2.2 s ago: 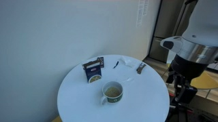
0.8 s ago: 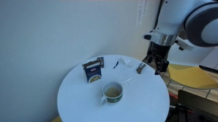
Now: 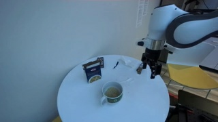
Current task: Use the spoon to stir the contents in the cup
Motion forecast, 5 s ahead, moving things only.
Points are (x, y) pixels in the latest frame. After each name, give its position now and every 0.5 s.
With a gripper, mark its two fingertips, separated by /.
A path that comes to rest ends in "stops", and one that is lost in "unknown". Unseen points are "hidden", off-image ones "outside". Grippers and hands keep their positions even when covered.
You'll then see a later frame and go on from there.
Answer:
white plastic spoon: (126, 81) (126, 81) (126, 81) (126, 81) (126, 81) (126, 81) (126, 81) (126, 81) (126, 80) (126, 79) (125, 70)
gripper: (144, 69)/(152, 78) (133, 71)/(140, 79) (126, 73)/(131, 82) (121, 74)/(126, 82) (118, 75)/(122, 84) (115, 77)/(119, 86) (115, 77)/(119, 86) (116, 78)/(119, 86) (116, 79)/(118, 83) (117, 80)/(118, 81) (115, 72)/(116, 73)

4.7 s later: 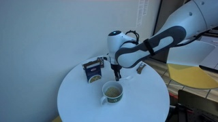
white plastic spoon: (126, 78) (125, 67) (129, 61) (128, 65) (123, 68) (117, 71) (115, 80) (114, 89) stops
gripper: (117, 80)/(117, 81) (116, 66)/(117, 67) (119, 59)/(120, 60) (123, 64)/(124, 65) (123, 66)/(124, 67) (115, 63)/(116, 64) (113, 75)/(114, 76) (112, 84)/(113, 85) (114, 87)/(115, 88) stops

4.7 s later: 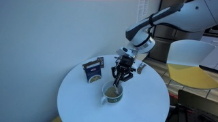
white plastic spoon: (116, 90) (114, 90) (112, 91) (112, 90) (113, 90) (113, 89) (113, 89) (112, 90) (112, 90) (112, 83) (112, 76)
gripper: (114, 86)/(116, 87) (113, 87)/(114, 87) (109, 88)/(111, 89) (108, 91)/(109, 92) (108, 89)/(110, 90) (109, 85)/(111, 86) (109, 85)/(110, 86) (108, 88)/(110, 89) (108, 88)/(110, 89) (109, 85)/(110, 86) (110, 74)/(112, 75)

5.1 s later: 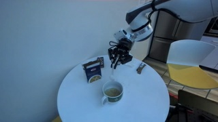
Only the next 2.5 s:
white plastic spoon: (112, 74) (114, 67) (117, 65) (122, 71) (127, 77) (127, 78)
gripper: (112, 68)/(113, 69) (112, 57)/(114, 58) (113, 59)/(114, 60) (116, 69)/(117, 69) (119, 75)/(120, 76) (117, 72)/(119, 76)

